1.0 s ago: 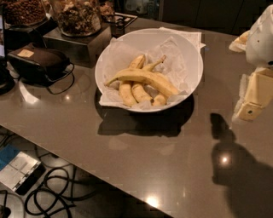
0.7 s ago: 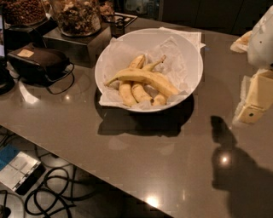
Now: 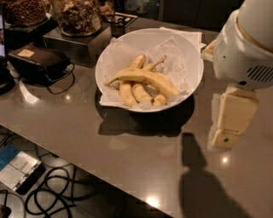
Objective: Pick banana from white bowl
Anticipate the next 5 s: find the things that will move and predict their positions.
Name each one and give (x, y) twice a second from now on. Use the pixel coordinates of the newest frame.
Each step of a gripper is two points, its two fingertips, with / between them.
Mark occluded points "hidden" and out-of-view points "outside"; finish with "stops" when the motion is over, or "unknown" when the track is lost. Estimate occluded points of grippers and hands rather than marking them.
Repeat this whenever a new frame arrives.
robot gripper: (216, 150)/(203, 56) (185, 128)/(181, 40) (154, 106)/(160, 23) (131, 94)/(144, 16) (109, 81)/(128, 9) (104, 74)/(131, 8) (112, 62)/(145, 14) (112, 60)/(148, 17) (111, 57)/(148, 16) (116, 66)/(148, 35) (122, 74)/(149, 49)

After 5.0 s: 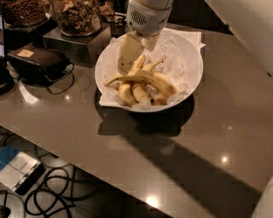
long yellow banana: (145, 78) (145, 78) (145, 78) (145, 78) (145, 78) (145, 77) (143, 75) (136, 64) (124, 51) (120, 48) (113, 50)
robot gripper: (122, 74)/(149, 49) (126, 83)/(152, 58) (130, 89)/(156, 64) (134, 91)/(159, 70) (137, 92)/(160, 74) (144, 85)/(154, 76) (143, 83)/(152, 74) (135, 71)/(145, 62) (122, 59)/(134, 48) (119, 57)/(130, 46) (112, 60)/(124, 48)

